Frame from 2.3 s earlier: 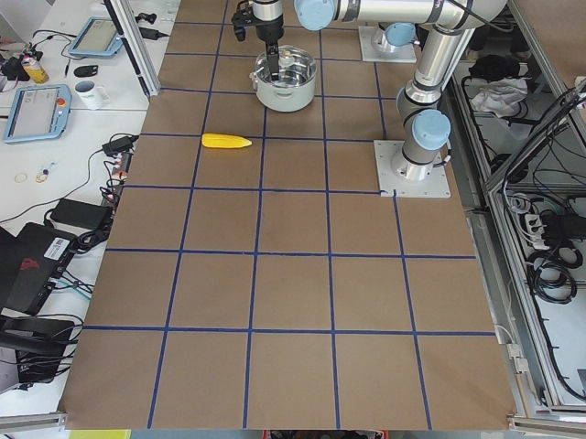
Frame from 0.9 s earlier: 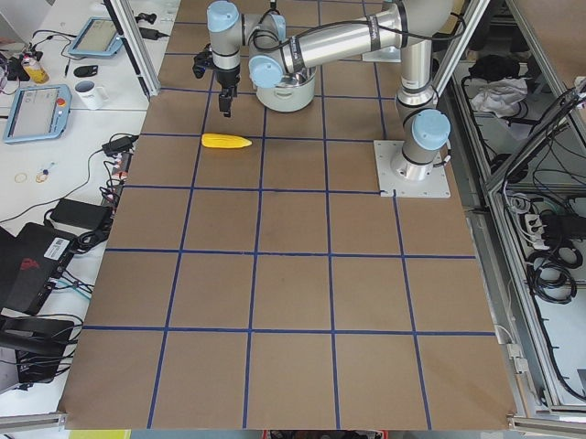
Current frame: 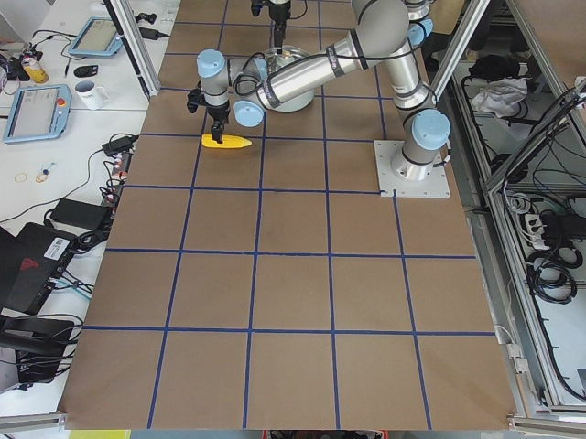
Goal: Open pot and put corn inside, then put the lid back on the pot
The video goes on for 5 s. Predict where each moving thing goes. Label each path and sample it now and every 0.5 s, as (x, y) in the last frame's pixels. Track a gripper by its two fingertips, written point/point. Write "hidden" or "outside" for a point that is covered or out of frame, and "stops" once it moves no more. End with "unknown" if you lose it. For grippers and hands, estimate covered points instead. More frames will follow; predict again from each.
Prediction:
yellow corn cob: (225, 141) (225, 141) (226, 140) (227, 139) (229, 131) (232, 117) (233, 112) (233, 111) (233, 110) (233, 109) (241, 87)
glass pot lid: (285, 65) (285, 65) (285, 65) (285, 65) (285, 65) (285, 65) (285, 64) (286, 63) (286, 60) (286, 58) (281, 35)
robot's left gripper: (221, 143)/(226, 125) (222, 150)/(226, 132) (226, 154)/(228, 141) (226, 150)/(227, 142) (230, 145)/(231, 137) (236, 129)/(237, 124) (237, 124)/(237, 123) (237, 124)/(237, 122) (236, 124)/(237, 122) (237, 122)/(237, 120) (241, 104)/(241, 102)
robot's right gripper: (278, 54)/(281, 40) (279, 63)/(282, 50) (279, 63)/(281, 52) (278, 63)/(281, 53) (278, 64)/(281, 54) (279, 64)/(282, 54) (283, 63)/(285, 53) (284, 64)/(286, 55) (284, 63)/(286, 55) (281, 57)/(283, 50) (276, 33)/(278, 26)

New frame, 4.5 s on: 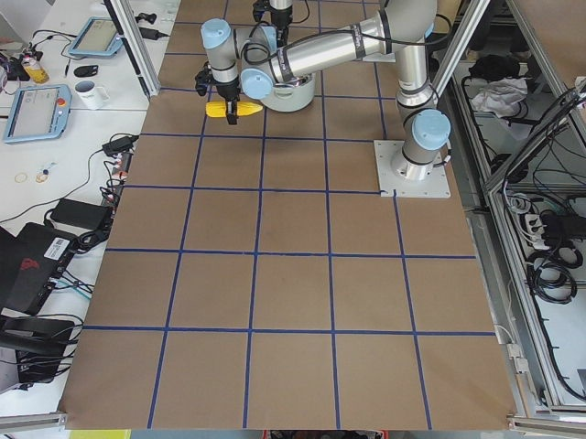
yellow corn cob: (233, 109) (241, 87) (249, 66) (263, 50) (274, 53) (281, 57) (282, 64) (284, 73) (285, 79) stops
glass pot lid: (286, 58) (281, 36) (277, 15) hidden hidden hidden hidden hidden hidden hidden (284, 30)
robot's left gripper: (237, 122)/(237, 121) (241, 104)/(241, 103) (252, 81)/(252, 80) (264, 64)/(264, 62) (277, 61)/(277, 60) (285, 70)/(285, 68) (285, 75)/(285, 73) (284, 76)/(285, 63) (279, 69)/(280, 53) (254, 76)/(256, 59) (245, 87)/(247, 71)
robot's right gripper: (281, 57)/(283, 50) (276, 34)/(278, 26) outside outside outside outside outside outside outside outside (280, 24)/(281, 16)

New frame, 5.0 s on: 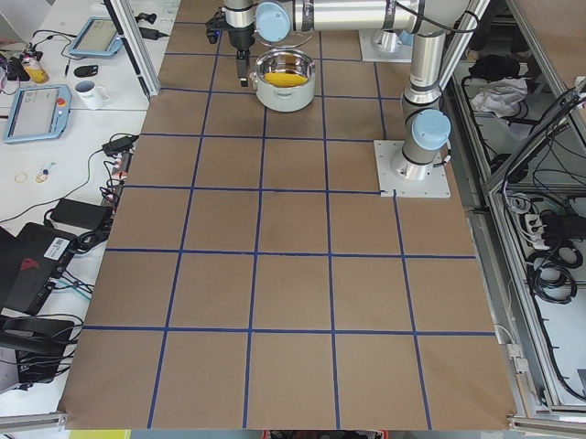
glass pot lid: (284, 29) (285, 47) (285, 58) (285, 61) stops
robot's left gripper: (245, 87)/(247, 71) (249, 80)/(251, 64) (257, 70)/(259, 54) (262, 72)/(264, 54) stops
robot's right gripper: (280, 23)/(281, 15) (281, 43)/(283, 35) (282, 55)/(284, 47) (285, 60)/(286, 52) stops

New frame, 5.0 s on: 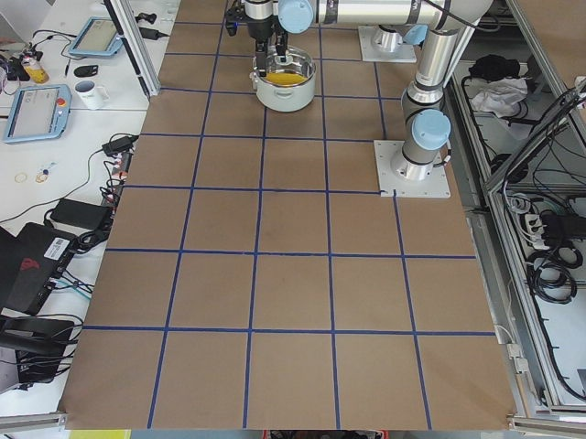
robot's right gripper: (283, 62)/(284, 54) (283, 61)/(285, 53) (283, 61)/(285, 53) (283, 62)/(285, 54) (284, 62)/(286, 54) (284, 62)/(286, 54) (284, 62)/(286, 54) (284, 63)/(285, 55) (283, 63)/(285, 53) (277, 50)/(281, 36) (266, 10)/outside

